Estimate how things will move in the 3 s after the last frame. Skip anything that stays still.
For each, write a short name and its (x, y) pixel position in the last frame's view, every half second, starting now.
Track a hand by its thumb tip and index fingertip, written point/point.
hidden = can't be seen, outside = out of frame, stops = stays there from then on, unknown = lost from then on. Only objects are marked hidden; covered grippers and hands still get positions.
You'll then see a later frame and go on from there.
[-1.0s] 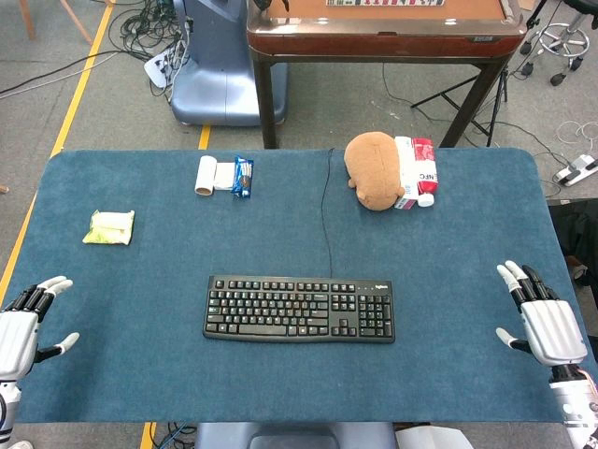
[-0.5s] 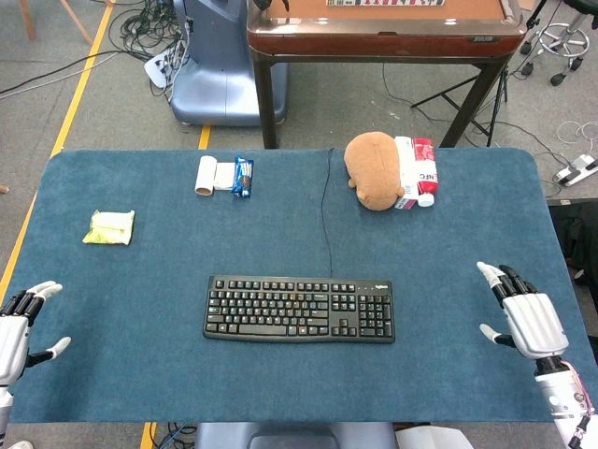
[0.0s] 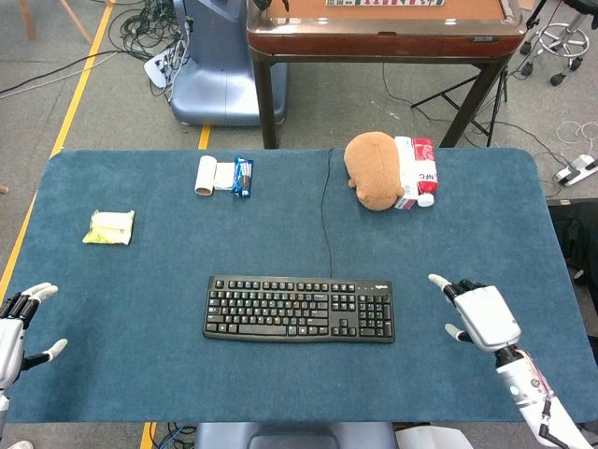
left robot hand: (65, 341)/(56, 289) (59, 340)/(48, 287) (55, 340)/(44, 287) (54, 340)/(42, 288) stops
right robot hand: (447, 326)/(431, 276) (410, 330)/(388, 294) (392, 334)/(368, 311) (392, 336)/(369, 313) (391, 336)/(369, 313) (391, 336)/(371, 313) (395, 335)/(375, 313)

